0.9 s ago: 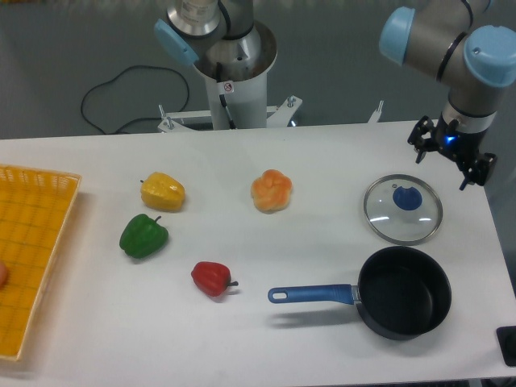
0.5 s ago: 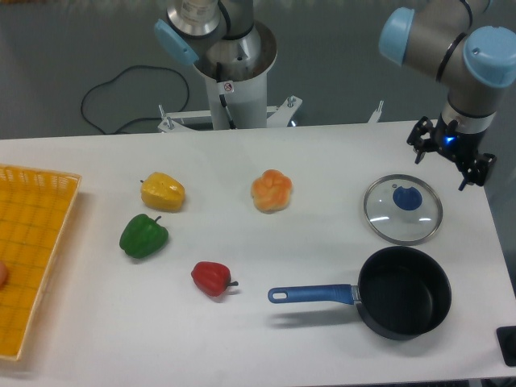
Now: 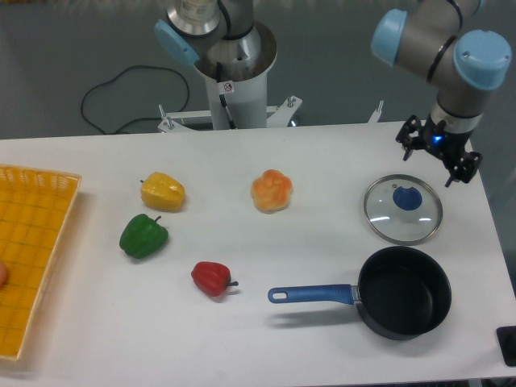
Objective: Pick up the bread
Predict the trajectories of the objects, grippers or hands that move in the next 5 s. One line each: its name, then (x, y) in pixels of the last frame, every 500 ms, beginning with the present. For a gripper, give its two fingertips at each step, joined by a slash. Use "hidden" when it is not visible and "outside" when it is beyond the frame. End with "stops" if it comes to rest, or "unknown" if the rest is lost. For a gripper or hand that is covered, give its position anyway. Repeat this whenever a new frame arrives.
orange knotted bread roll: (272, 191) (272, 191) (272, 191) (272, 191) (272, 191) (272, 191) (272, 192) (274, 195) (280, 199) (290, 192) (321, 191)
gripper: (453, 180)/(414, 157) (424, 163)/(383, 144) (358, 164)/(320, 146) (317, 192)/(281, 177) (315, 201)/(281, 185) (318, 204)/(286, 188) (309, 203)/(279, 188) (296, 201)/(286, 195) (294, 198)/(291, 196) (302, 190)/(301, 190) (335, 181)/(334, 181)

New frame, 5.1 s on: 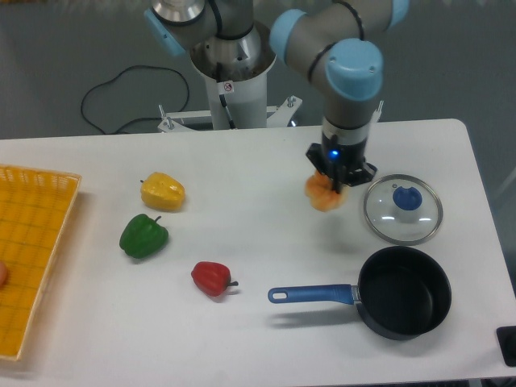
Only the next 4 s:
orange knotted bread roll: (326, 191) (375, 224) (406, 257) (405, 278) (405, 299) (405, 311) stops
gripper: (341, 183)/(340, 183) (389, 217)/(388, 217) (424, 250)/(423, 250) (449, 279)/(448, 279) (447, 293)/(430, 287) (457, 292)/(409, 275) (451, 258)/(405, 243) (436, 211)/(397, 184) (432, 199)/(395, 171)

